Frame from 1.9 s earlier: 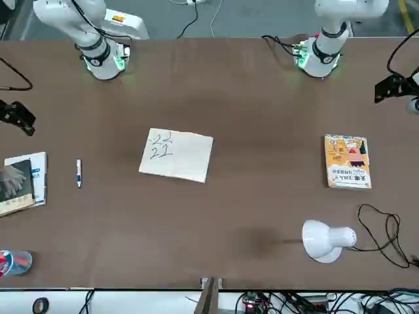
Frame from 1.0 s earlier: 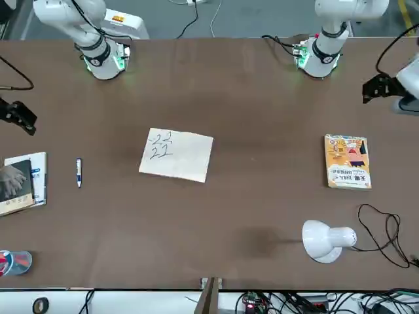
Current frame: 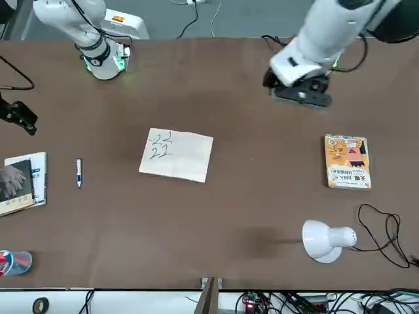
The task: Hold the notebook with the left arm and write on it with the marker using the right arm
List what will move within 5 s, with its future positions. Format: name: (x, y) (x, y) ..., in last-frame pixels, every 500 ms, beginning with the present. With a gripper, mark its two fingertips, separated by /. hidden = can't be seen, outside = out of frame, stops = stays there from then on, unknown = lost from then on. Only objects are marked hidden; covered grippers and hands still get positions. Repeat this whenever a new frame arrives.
right gripper: (269, 93)/(272, 95) (236, 98)/(240, 99) (225, 113)/(228, 114) (211, 124)/(215, 125) (204, 132)/(208, 133) (203, 141)/(207, 142) (202, 146)/(206, 148) (200, 151)/(204, 153) (200, 155)/(204, 156) (201, 160)/(205, 161) (201, 165)/(205, 166)

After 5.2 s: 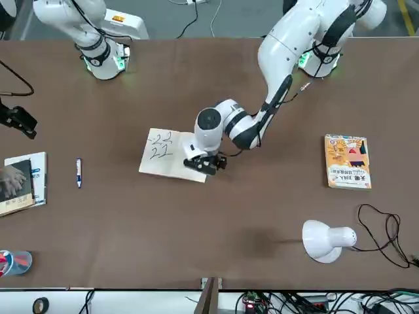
left gripper: (33, 139)/(36, 133) (31, 139)/(35, 133) (32, 139)/(35, 133) (32, 139)/(35, 133) (33, 139)/(35, 133) (34, 138)/(37, 133) (39, 137)/(42, 132) (44, 139)/(46, 134) (50, 141)/(51, 136) (55, 144)/(56, 139) (62, 150)/(62, 145)

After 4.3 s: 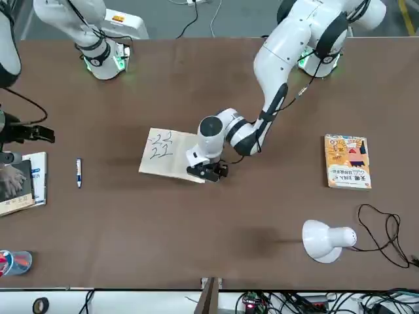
left gripper: (53, 142)/(54, 137) (59, 148)/(59, 143) (65, 154)/(65, 149) (70, 155)/(71, 151) (71, 153)/(72, 147) (71, 155)/(72, 148) (74, 160)/(78, 154) (76, 165)/(83, 159) (75, 167)/(85, 161) (75, 170)/(86, 163) (75, 171)/(86, 164)

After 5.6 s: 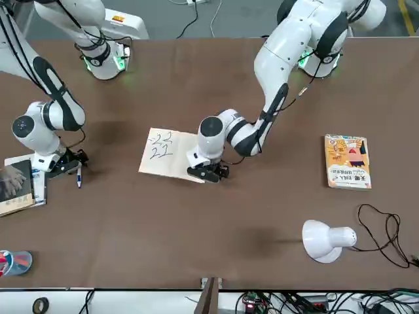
blue and white marker: (79, 173) (77, 172) (76, 172) (77, 171) (93, 168) (107, 169) (127, 165) (140, 161) (147, 157) (151, 152) (156, 145)
left gripper: (75, 171)/(86, 165) (74, 171)/(81, 167) (73, 170)/(78, 169) (74, 169)/(79, 168) (93, 166)/(96, 163) (108, 166)/(110, 163) (128, 163)/(130, 161) (141, 160)/(142, 157) (148, 157)/(148, 154) (153, 153)/(153, 150) (157, 145)/(158, 143)

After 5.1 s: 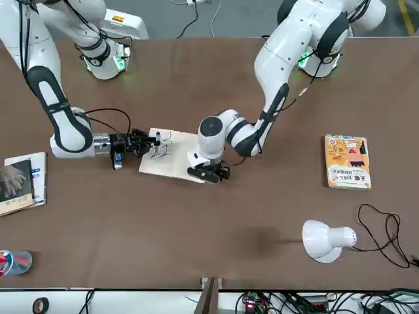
blue and white marker: (157, 143) (159, 140) (158, 138) (158, 138) (158, 138) (158, 138) (157, 137) (158, 138) (159, 137) stops

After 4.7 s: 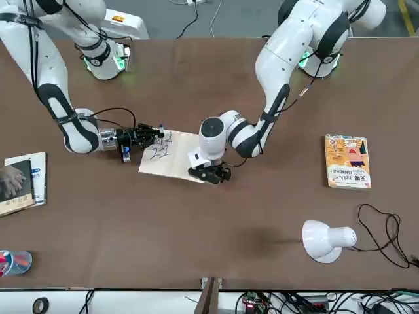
blue and white marker: (161, 135) (162, 136) (162, 139) (162, 141) (158, 143) (154, 144) (154, 145) (155, 144) (157, 144) (160, 144) (163, 145)
left gripper: (162, 137)/(162, 134) (163, 137)/(163, 135) (164, 140)/(164, 137) (163, 142)/(163, 140) (159, 144)/(159, 142) (156, 145)/(156, 143) (156, 145)/(156, 143) (157, 145)/(157, 143) (158, 145)/(158, 143) (161, 145)/(161, 143) (164, 146)/(164, 143)

